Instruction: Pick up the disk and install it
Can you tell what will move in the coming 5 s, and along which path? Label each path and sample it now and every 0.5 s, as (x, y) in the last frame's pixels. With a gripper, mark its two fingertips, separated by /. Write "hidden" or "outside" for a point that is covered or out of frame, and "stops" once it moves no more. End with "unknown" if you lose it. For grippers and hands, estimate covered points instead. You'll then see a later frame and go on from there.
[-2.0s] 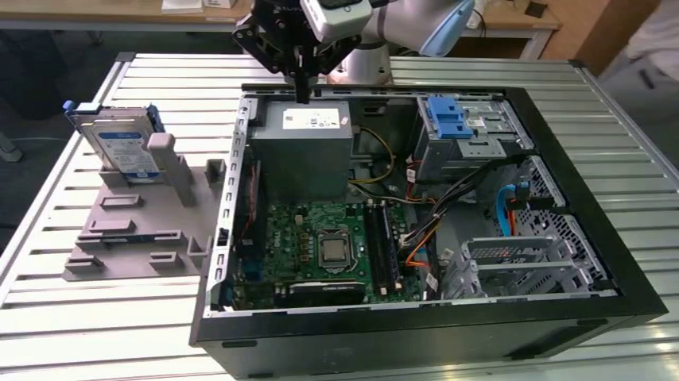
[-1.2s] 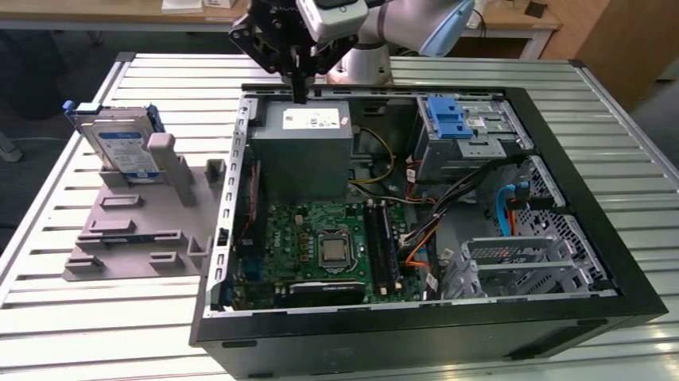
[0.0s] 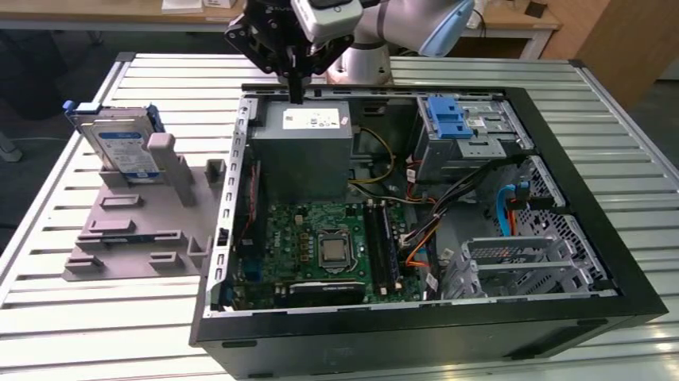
gripper: (300, 100)/(300, 100) (299, 100)/(298, 100) (298, 100)/(297, 100) (297, 101)/(296, 101) (296, 101)/(295, 101) (295, 101)/(294, 101) (293, 101)/(293, 101) (291, 101)/(291, 101) (288, 101)/(287, 101) (284, 100)/(284, 100) (280, 99)/(280, 99)

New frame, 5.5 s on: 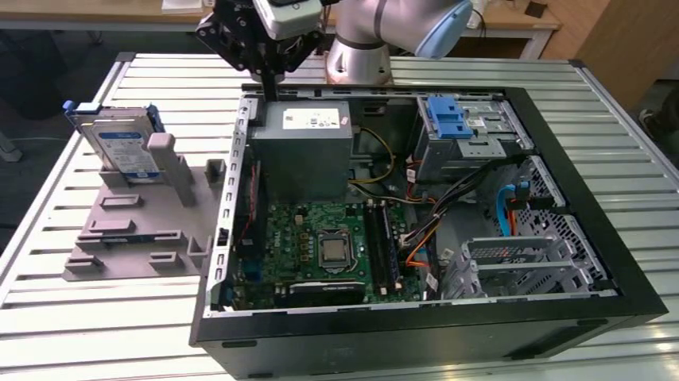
gripper: (276, 98)/(275, 98) (272, 97)/(272, 97) (268, 96)/(268, 96) (265, 96)/(264, 96) (262, 95)/(262, 95) (257, 94)/(256, 94) (251, 93)/(250, 93) (246, 93)/(245, 93) (242, 93)/(242, 93) (239, 93)/(239, 93) (236, 93)/(236, 93)

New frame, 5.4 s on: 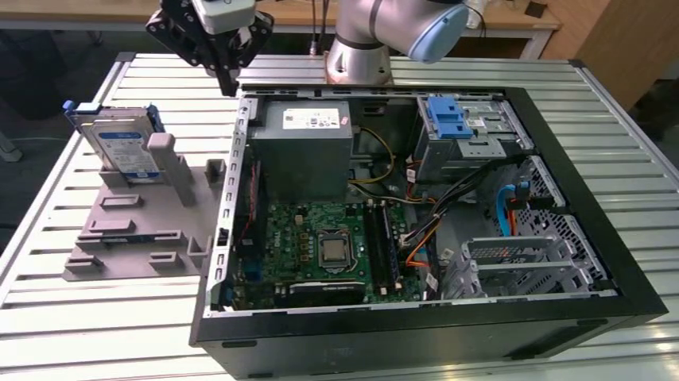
gripper: (234, 93)/(234, 93) (231, 93)/(231, 93) (228, 93)/(228, 93) (224, 93)/(223, 93) (219, 93)/(218, 93) (214, 92)/(213, 92) (209, 92)/(209, 92) (205, 92)/(204, 92) (200, 92)/(200, 92) (196, 92)/(195, 92) (192, 93)/(191, 93)

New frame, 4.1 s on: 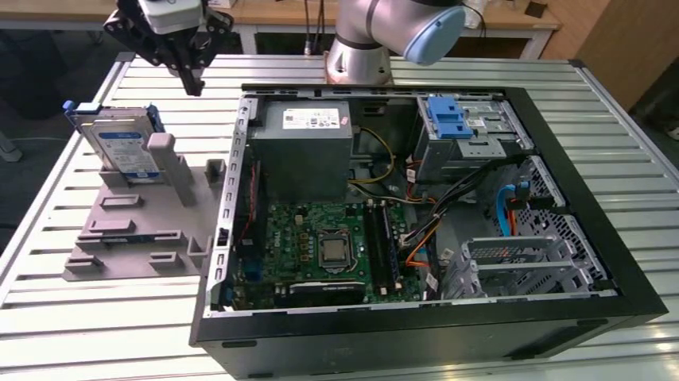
gripper: (199, 92)/(199, 92) (195, 93)/(195, 92) (191, 93)/(190, 93) (186, 93)/(186, 93) (180, 93)/(180, 93) (175, 93)/(174, 93) (170, 93)/(170, 93) (165, 93)/(165, 93) (161, 93)/(160, 93) (156, 93)/(155, 93) (150, 93)/(150, 93)

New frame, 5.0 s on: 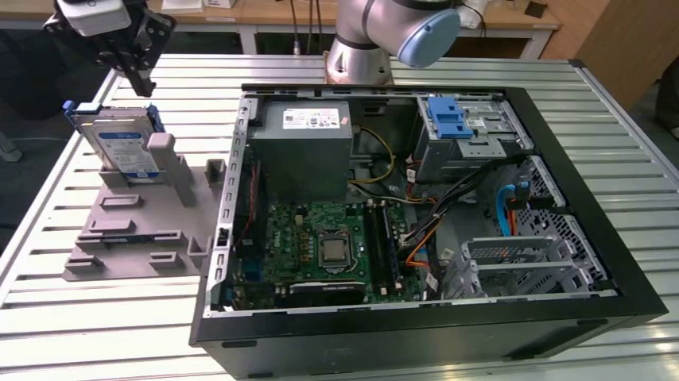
gripper: (150, 93)/(150, 93) (145, 93)/(144, 93) (142, 93)/(142, 93) (142, 93)/(141, 93) (137, 94)/(137, 94) (128, 94)/(128, 94) (120, 95)/(120, 95) (113, 96)/(113, 96) (107, 97)/(106, 97) (100, 98)/(100, 98) (95, 99)/(95, 99)

